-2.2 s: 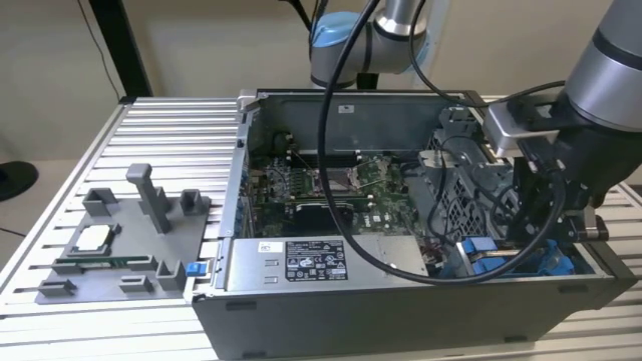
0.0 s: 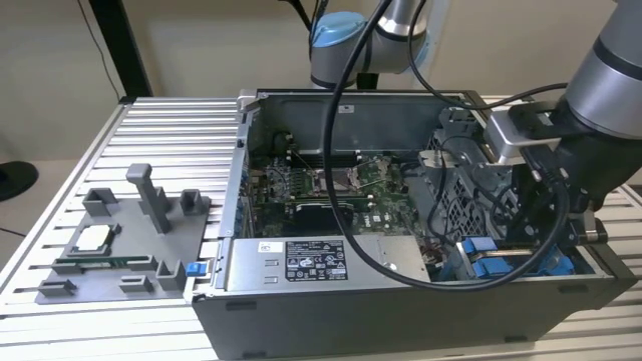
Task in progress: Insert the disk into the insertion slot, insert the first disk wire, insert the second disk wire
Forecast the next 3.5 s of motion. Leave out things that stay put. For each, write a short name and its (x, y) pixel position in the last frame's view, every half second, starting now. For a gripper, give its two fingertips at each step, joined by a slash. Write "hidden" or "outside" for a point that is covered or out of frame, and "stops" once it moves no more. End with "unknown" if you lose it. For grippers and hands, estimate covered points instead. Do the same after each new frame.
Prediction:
gripper: (520, 230)/(520, 230) (520, 231)/(520, 231) (520, 231)/(520, 231) (520, 232)/(520, 232) (518, 235)/(518, 235) (513, 208)/(540, 257) (513, 199)/(548, 262) (513, 199)/(548, 262)

